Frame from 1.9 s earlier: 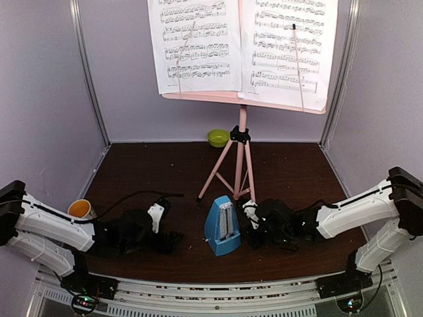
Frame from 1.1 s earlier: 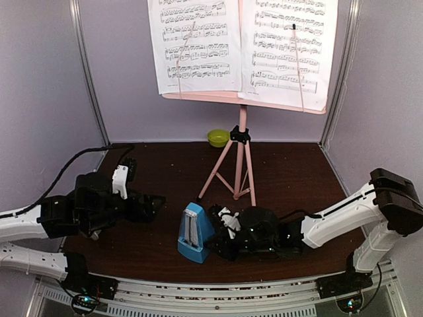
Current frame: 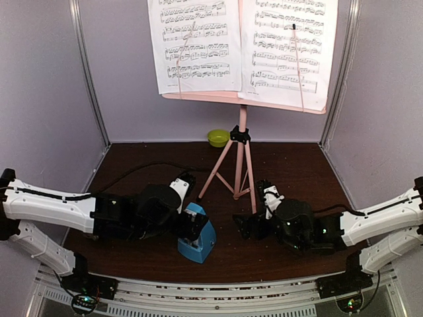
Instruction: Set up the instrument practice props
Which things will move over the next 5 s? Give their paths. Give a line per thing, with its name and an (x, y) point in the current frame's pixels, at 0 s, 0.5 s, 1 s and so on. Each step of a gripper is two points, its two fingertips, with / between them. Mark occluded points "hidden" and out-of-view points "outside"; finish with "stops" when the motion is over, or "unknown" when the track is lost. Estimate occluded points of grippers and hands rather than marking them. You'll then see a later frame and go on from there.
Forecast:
blue metronome: (196, 234) (197, 232) (192, 222) (185, 208) (188, 205) (192, 205) (194, 204) (200, 197) (202, 194) (202, 205) (213, 218)
clear plastic metronome cover: (190, 229) (192, 227) (189, 216) (184, 201) (185, 198) (189, 199) (190, 198) (193, 194) (194, 192) (196, 201) (208, 212)
robot's left gripper: (180, 204)/(207, 218) (192, 209)/(210, 217) (196, 179)/(216, 188) (182, 176)/(202, 186) (187, 176)/(207, 187) (190, 175)/(210, 186) (192, 175)/(211, 187) (190, 170)/(209, 181) (191, 169)/(211, 180) (195, 182)/(212, 193) (215, 198)/(226, 212)
robot's right gripper: (234, 217)/(259, 206) (237, 221)/(262, 212) (228, 226)/(248, 213) (216, 222)/(229, 211) (204, 223)/(215, 212) (208, 220)/(216, 213) (214, 216)/(214, 216) (220, 206)/(220, 206) (222, 200)/(222, 200) (221, 196)/(230, 199) (245, 190)/(263, 190)

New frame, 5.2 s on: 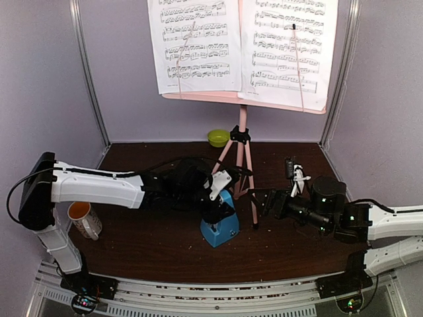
clear plastic metronome cover: (213, 214) (213, 213) (213, 213) (213, 213) (210, 215) (207, 217) (203, 216) (200, 217) (167, 201) (150, 201) (141, 204)
robot's left gripper: (222, 197)/(232, 211) (217, 184)/(232, 206) (206, 192)/(219, 210) (211, 190)/(222, 203) (213, 193)/(221, 203) (207, 196)/(214, 206) (200, 197)/(207, 208) (200, 197)/(207, 208) (162, 171)/(171, 177) (153, 188)/(162, 191) (141, 187)/(154, 190)
robot's right gripper: (249, 192)/(268, 191) (243, 184)/(266, 181) (227, 186)/(248, 185) (220, 189)/(237, 190) (221, 190)/(237, 190) (219, 193)/(234, 191) (220, 192)/(235, 190) (223, 194)/(240, 191) (229, 194)/(246, 191) (233, 226)/(248, 220) (226, 232)/(240, 225)

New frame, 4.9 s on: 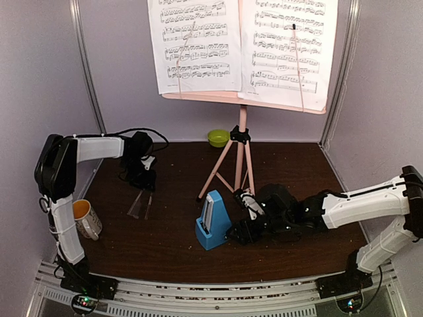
blue metronome: (214, 222) (214, 222) (213, 217) (210, 212) (208, 209) (208, 209) (209, 209) (211, 210) stops
robot's left gripper: (143, 188)/(153, 191) (137, 186)/(152, 189) (160, 195)/(169, 199) (182, 209)/(189, 212) (189, 215)/(194, 220) (189, 212)/(194, 216) (198, 212)/(202, 216) (195, 206)/(200, 211) (193, 204)/(198, 209) (192, 202)/(197, 208) (188, 194)/(195, 200)
robot's right gripper: (227, 234)/(241, 227) (227, 226)/(237, 222) (231, 215)/(239, 213) (223, 208)/(231, 205) (226, 209)/(240, 203) (212, 206)/(233, 196) (211, 202)/(230, 193) (211, 198)/(229, 191) (213, 196)/(226, 191) (215, 196)/(228, 191) (221, 194)/(237, 189)

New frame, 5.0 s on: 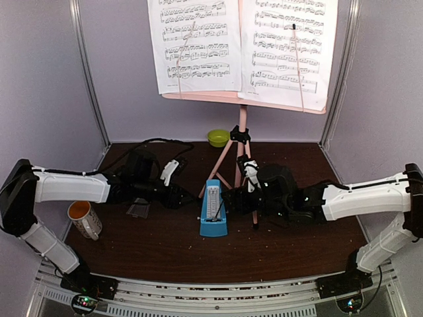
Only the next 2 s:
robot's left gripper: (187, 193)/(195, 199) (180, 188)/(189, 193) (148, 166)/(159, 166) (135, 122)/(147, 120) (124, 126)/(139, 120)
robot's right gripper: (222, 195)/(239, 189) (245, 204)/(262, 199) (273, 178)/(295, 177) (300, 153)/(324, 159) (307, 149)/(330, 158)

